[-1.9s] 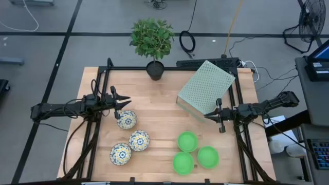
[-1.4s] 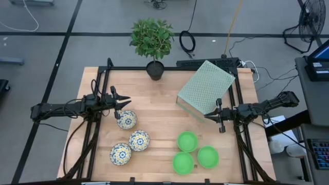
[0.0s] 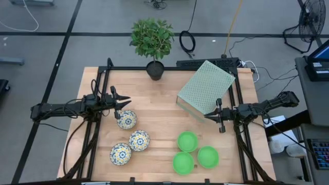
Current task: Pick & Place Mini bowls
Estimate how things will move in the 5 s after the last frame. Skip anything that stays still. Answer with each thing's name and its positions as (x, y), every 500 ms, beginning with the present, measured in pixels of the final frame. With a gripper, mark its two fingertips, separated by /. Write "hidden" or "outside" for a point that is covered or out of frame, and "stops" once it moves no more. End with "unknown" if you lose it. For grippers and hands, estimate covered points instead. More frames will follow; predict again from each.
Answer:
green plastic bowl: (208, 157) (208, 157) (208, 157) (208, 157) (208, 157) (208, 157) (210, 156) (212, 155) (214, 154) stops
robot's right gripper: (204, 117)/(204, 117) (204, 117)/(204, 117) (204, 117)/(204, 117) (205, 119)/(205, 119) (210, 114)/(210, 113) (205, 138)/(203, 132) (205, 162)/(208, 156) (212, 156)/(216, 152) (213, 155)/(217, 153) (223, 151)/(228, 149) (221, 152)/(226, 150)

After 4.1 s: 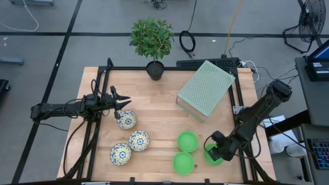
green plastic bowl: (214, 154) (214, 154) (214, 154) (214, 154) (214, 154) (211, 157) (203, 164) (202, 172) (200, 168) (195, 160) (177, 130)
robot's right gripper: (213, 156)/(217, 153) (222, 152)/(227, 150) (221, 152)/(225, 150) (221, 151)/(225, 150) (222, 151)/(224, 150) (216, 154)/(216, 154) (204, 156)/(204, 156) (200, 162)/(200, 162) (200, 164)/(200, 164) (189, 148)/(189, 148) (175, 123)/(175, 123)

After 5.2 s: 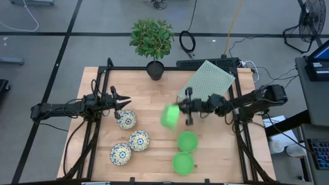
green plastic bowl: (170, 116) (174, 74) (185, 46) (196, 19) (215, 1) (212, 10) (213, 31) (214, 52) (213, 66) (213, 72) (212, 73)
robot's right gripper: (172, 103)/(172, 103) (183, 68)/(183, 68) (186, 38)/(186, 38) outside outside (220, 7)/(220, 7) (224, 29)/(224, 29) (224, 51)/(224, 51) (222, 65)/(222, 65) (222, 70)/(222, 70) (222, 70)/(223, 70)

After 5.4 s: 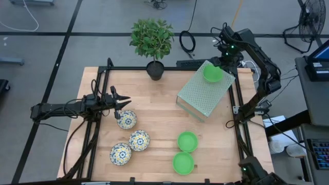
robot's right gripper: (221, 68)/(223, 67) (214, 58)/(217, 57) (200, 67)/(202, 64) (186, 91)/(186, 87) (181, 113)/(180, 108) (181, 129)/(180, 123) (190, 131)/(191, 126) (191, 133)/(192, 128) (191, 134)/(192, 129) (189, 134)/(190, 130) (188, 135)/(188, 130)

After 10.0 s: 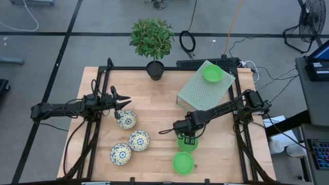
green plastic bowl: (188, 141) (188, 141) (188, 141) (188, 141) (188, 141) (188, 140) (187, 139) (187, 137) (186, 133) (185, 126) (185, 119)
robot's right gripper: (188, 132)/(189, 129) (188, 131)/(189, 130) (188, 130)/(188, 130) (188, 130)/(188, 130) (188, 130)/(188, 130) (188, 130)/(188, 130) (188, 130)/(188, 130) (188, 127)/(188, 127) (187, 122)/(187, 122) (185, 116)/(185, 116) (187, 104)/(187, 104)

